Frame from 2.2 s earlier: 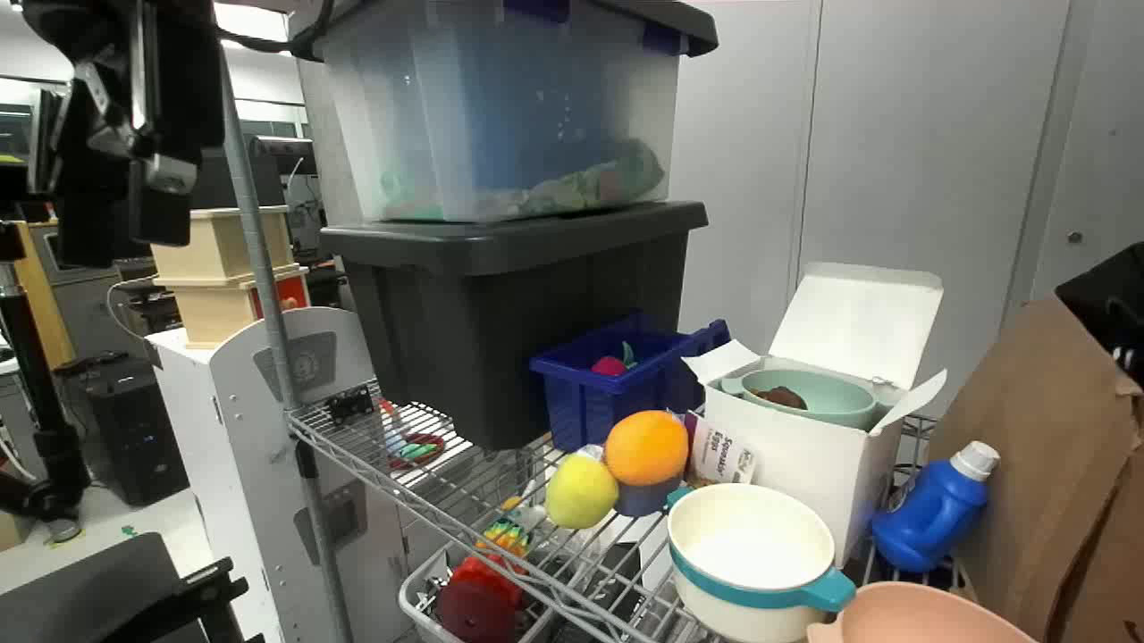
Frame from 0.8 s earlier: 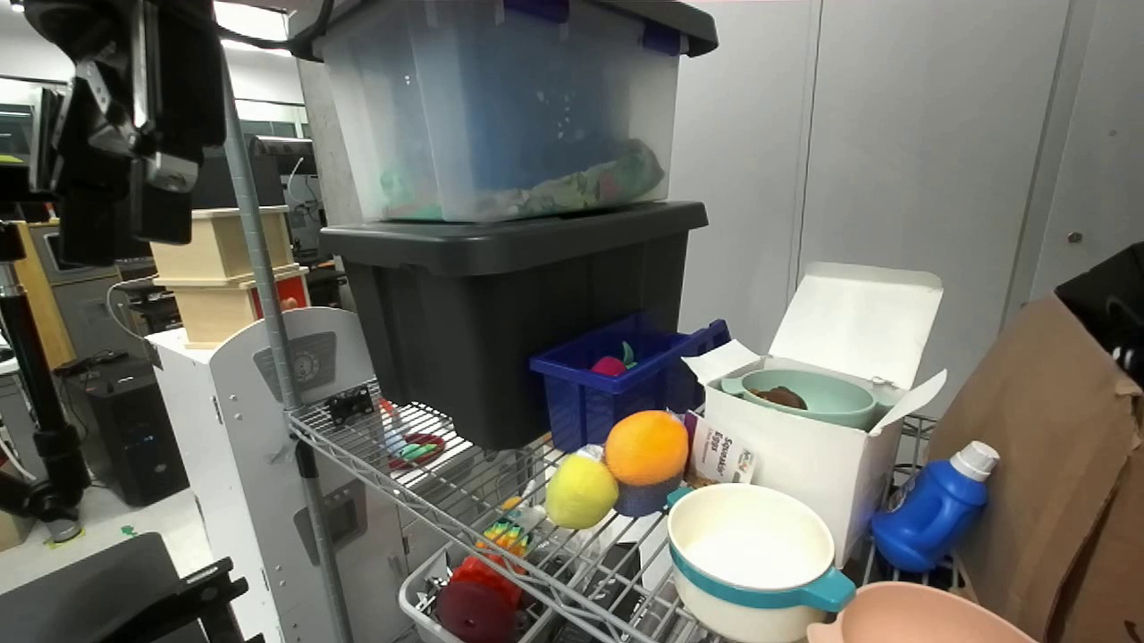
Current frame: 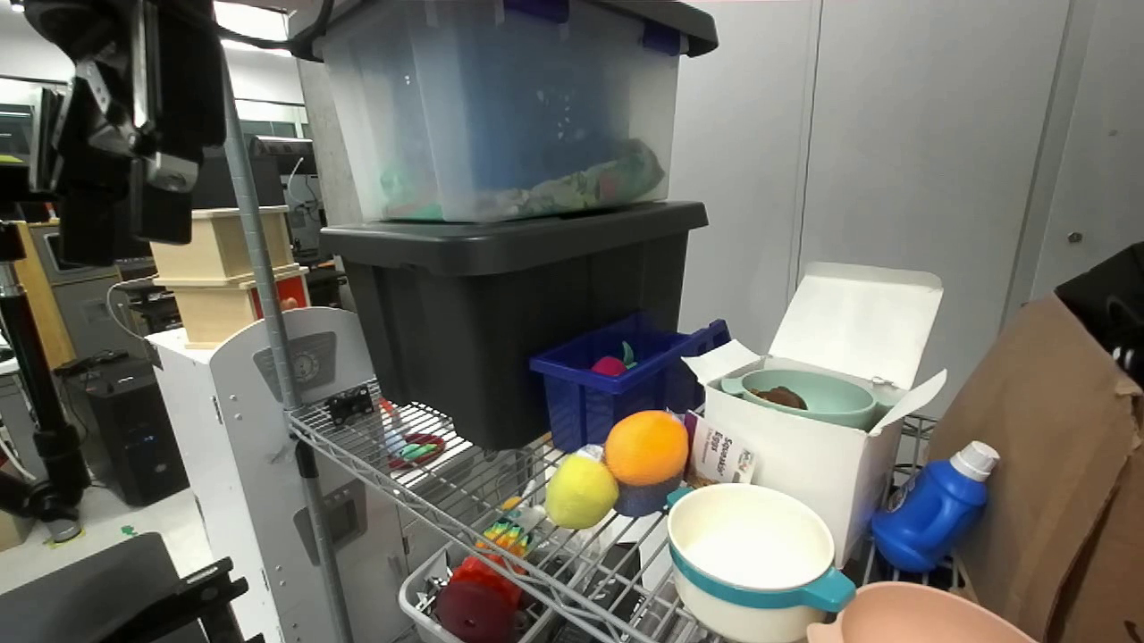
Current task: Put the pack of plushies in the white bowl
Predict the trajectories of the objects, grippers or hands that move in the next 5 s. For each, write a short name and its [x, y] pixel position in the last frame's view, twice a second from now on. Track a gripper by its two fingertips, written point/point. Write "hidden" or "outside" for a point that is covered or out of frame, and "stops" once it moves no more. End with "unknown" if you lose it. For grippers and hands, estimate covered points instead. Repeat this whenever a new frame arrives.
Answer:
gripper: [165, 239]/[95, 263] [165, 239]/[95, 263] [165, 239]/[95, 263] [165, 239]/[95, 263] [165, 239]/[95, 263] [165, 239]/[95, 263] [210, 255]/[133, 278] [422, 361]/[319, 351] [571, 424]/[462, 404] [635, 423]/[527, 412] [650, 414]/[539, 405]

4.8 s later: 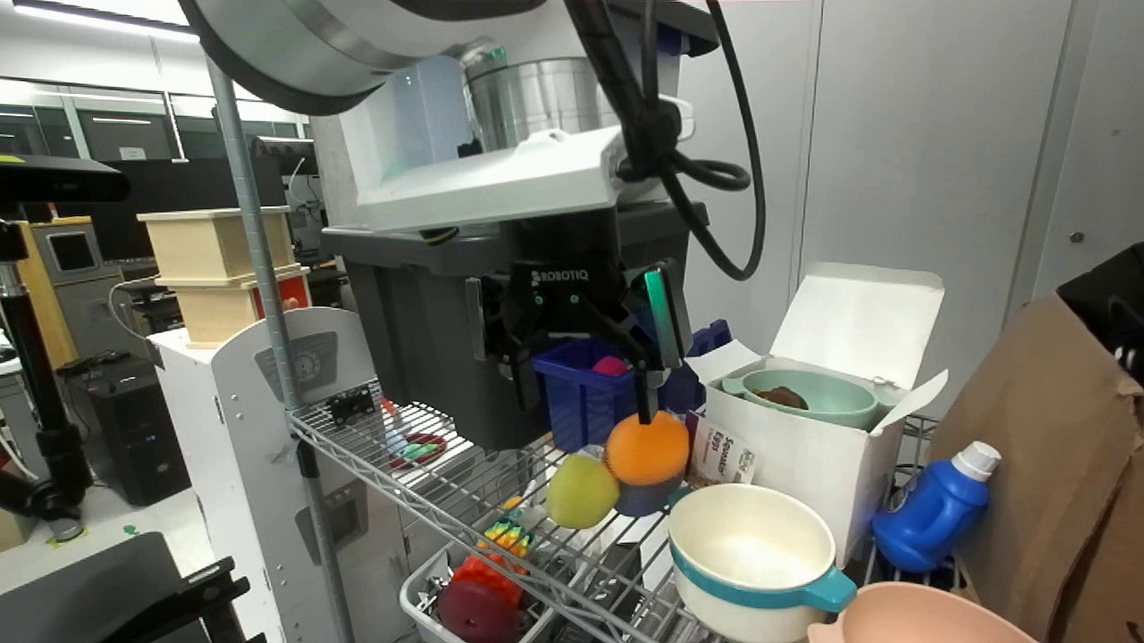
pack of egg-shaped plushies: [643, 466] [643, 466] [643, 466] [643, 466] [642, 466] [640, 466] [642, 467] [646, 467] [649, 467] [656, 443] [666, 405]
gripper: [645, 417]/[536, 408] [648, 414]/[537, 406] [651, 422]/[549, 417] [651, 424]/[565, 421] [654, 461]/[577, 452] [642, 472]/[573, 458] [616, 476]/[580, 468] [602, 488]/[600, 488] [603, 488]/[601, 488] [603, 430]/[601, 430] [602, 363]/[601, 362]

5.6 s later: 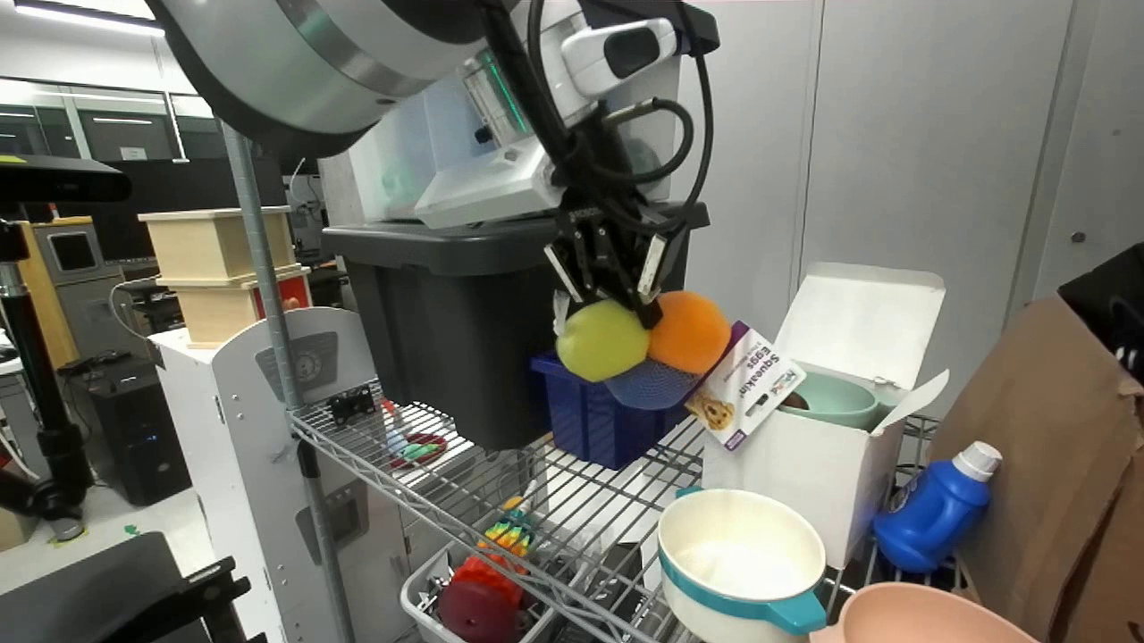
pack of egg-shaped plushies: [677, 359] [747, 342] [791, 347] [811, 375] [855, 386] [807, 440] [775, 466] [805, 457] [839, 457] [831, 464] [825, 475]
gripper: [650, 321]/[648, 321] [731, 289]/[729, 289] [772, 306]/[769, 306] [825, 343]/[821, 343] [916, 310]/[912, 311] [791, 399]/[788, 399] [735, 427]/[733, 426] [816, 410]/[813, 410] [872, 413]/[870, 413] [827, 428]/[825, 428] [787, 433]/[772, 431]

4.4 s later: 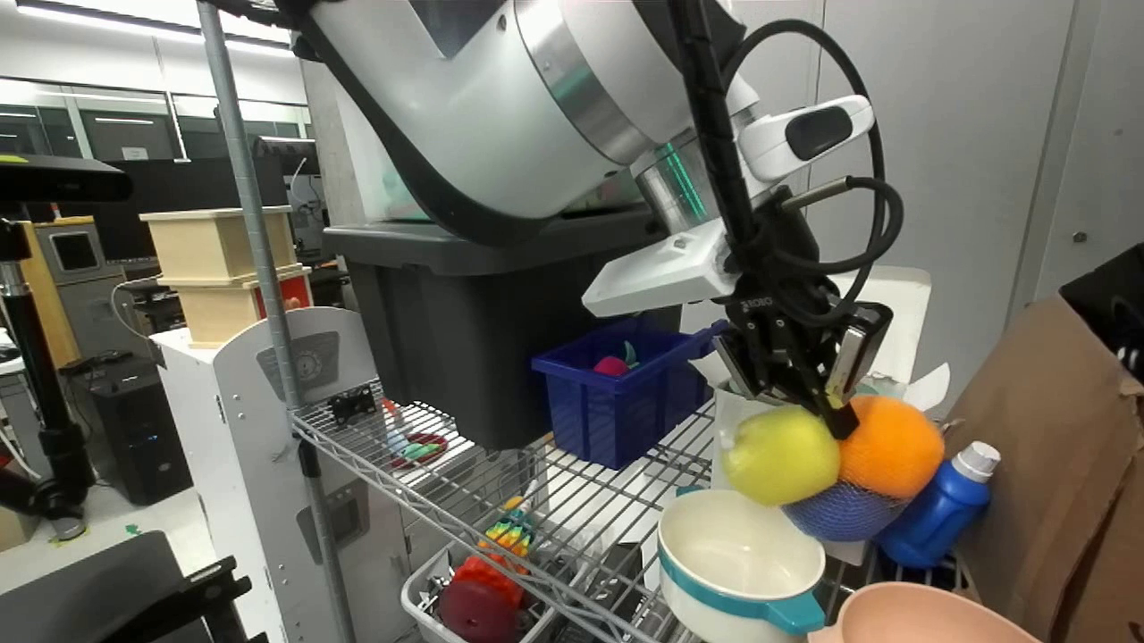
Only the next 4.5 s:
pack of egg-shaped plushies: [835, 464] [815, 464] [898, 538] stops
white bowl with teal band: [742, 568] [743, 560] [720, 556] stops
gripper: [843, 429]/[840, 429] [785, 432]/[779, 431] [809, 434]/[751, 425] [830, 426]/[734, 412] [781, 428]/[687, 416] [680, 422]/[582, 411] [559, 414]/[462, 404] [405, 337]/[312, 343] [410, 250]/[317, 271] [440, 243]/[343, 264]

